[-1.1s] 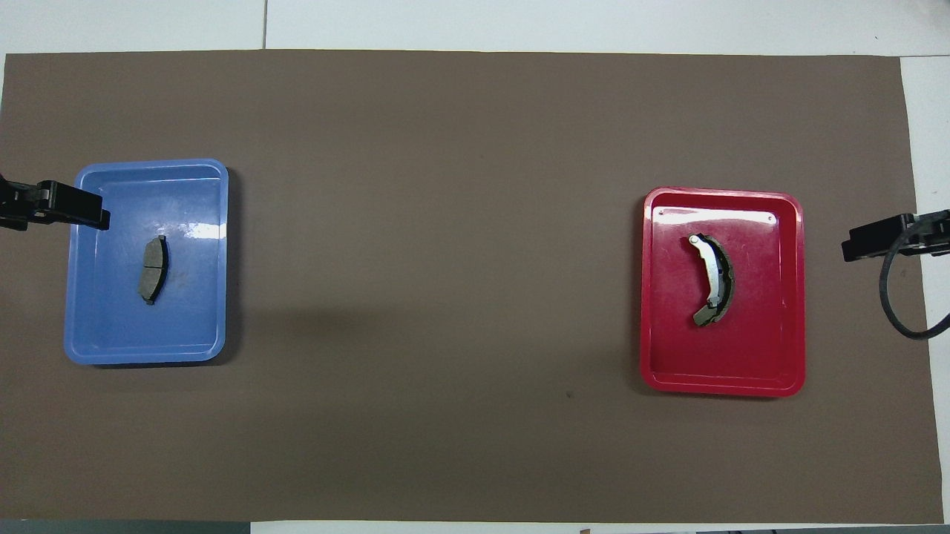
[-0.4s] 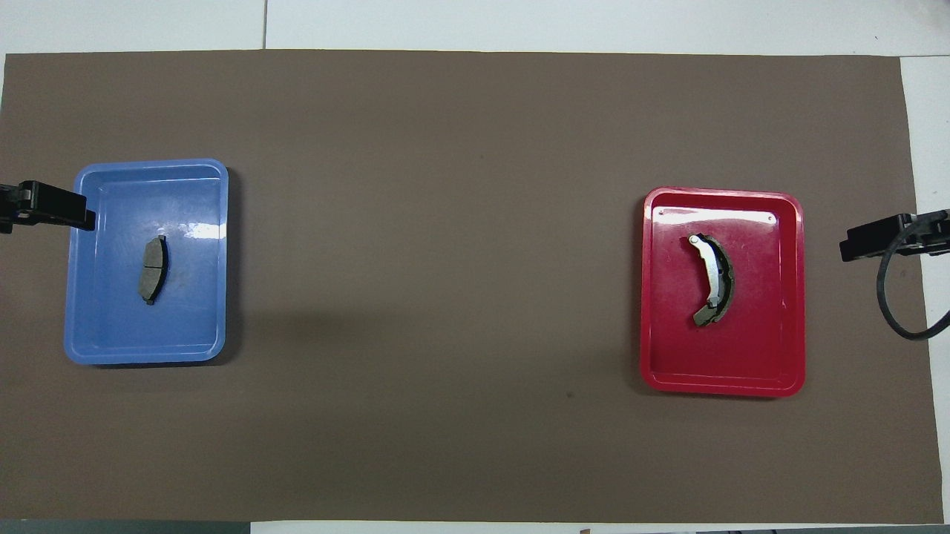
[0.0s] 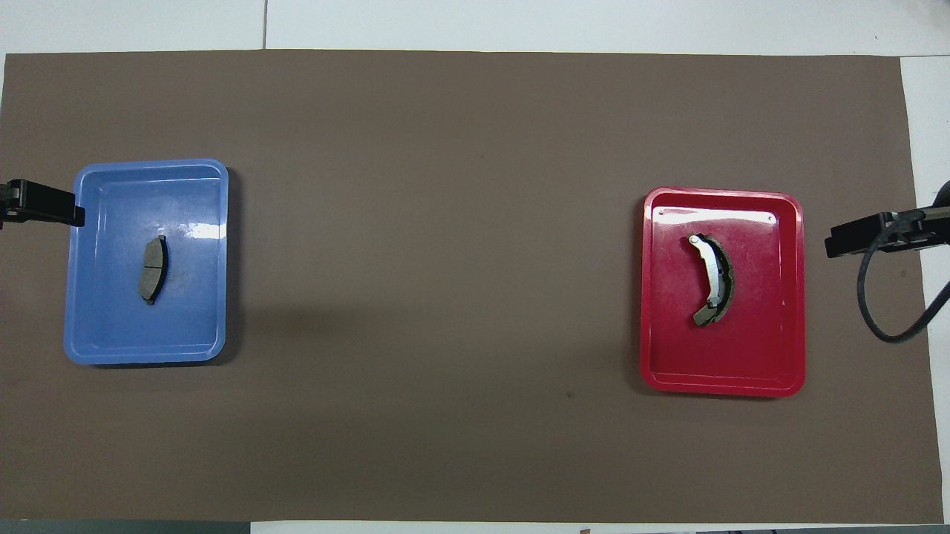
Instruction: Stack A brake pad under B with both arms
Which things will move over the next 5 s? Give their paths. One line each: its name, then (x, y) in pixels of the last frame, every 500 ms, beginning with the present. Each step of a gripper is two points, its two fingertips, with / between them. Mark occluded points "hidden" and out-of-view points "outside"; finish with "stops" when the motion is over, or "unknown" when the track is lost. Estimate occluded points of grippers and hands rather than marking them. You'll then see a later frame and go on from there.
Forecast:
small dark brake pad: (153, 268) (153, 268) (153, 268) (152, 268) (145, 267) (141, 263) (148, 248) (330, 249) (425, 264) (436, 268) (436, 268)
curved brake shoe with silver rib: (712, 277) (712, 277) (712, 277) (712, 277) (712, 277) (714, 271) (731, 241) (744, 230) (744, 230) (744, 230) (723, 228)
robot's left gripper: (73, 215)/outside (102, 234)/(36, 232) (146, 246)/(91, 240) (156, 264)/(112, 258) (154, 265)/(128, 262) (148, 264)/(128, 261) (139, 238)/(116, 236) (343, 241)/(321, 242) (436, 256)/(416, 258) (450, 264)/(424, 265) (419, 234)/(365, 238)
robot's right gripper: (912, 238)/(832, 246) (806, 242)/(741, 251) (755, 271)/(700, 277) (749, 280)/(697, 284) (737, 281)/(695, 284) (726, 279)/(703, 280) (750, 244)/(724, 246) (761, 233)/(734, 236) (761, 233)/(734, 236) (761, 233)/(734, 236) (751, 232)/(724, 234)

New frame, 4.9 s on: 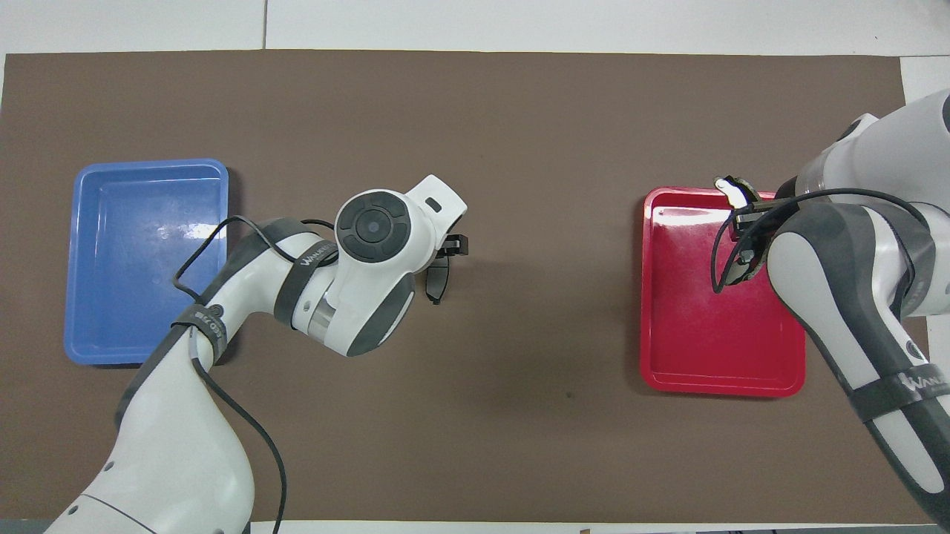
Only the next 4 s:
curved brake shoe with silver rib: (744, 230) (637, 234) (485, 254) (440, 262) stops
robot's left gripper: (446, 247)/(394, 249) (313, 217)/(253, 219) (166, 221)/(99, 220) (55, 218)/outside (28, 230)/outside (29, 230)/outside (38, 229)/outside (60, 226)/outside (69, 226)/outside
robot's right gripper: (761, 233)/(734, 235) (636, 231)/(608, 231) (496, 259)/(471, 262) (460, 263)/(436, 267) (460, 269)/(437, 273) (461, 269)/(439, 272) (468, 265)/(422, 270) (691, 208)/(620, 207) (926, 246)/(842, 248)

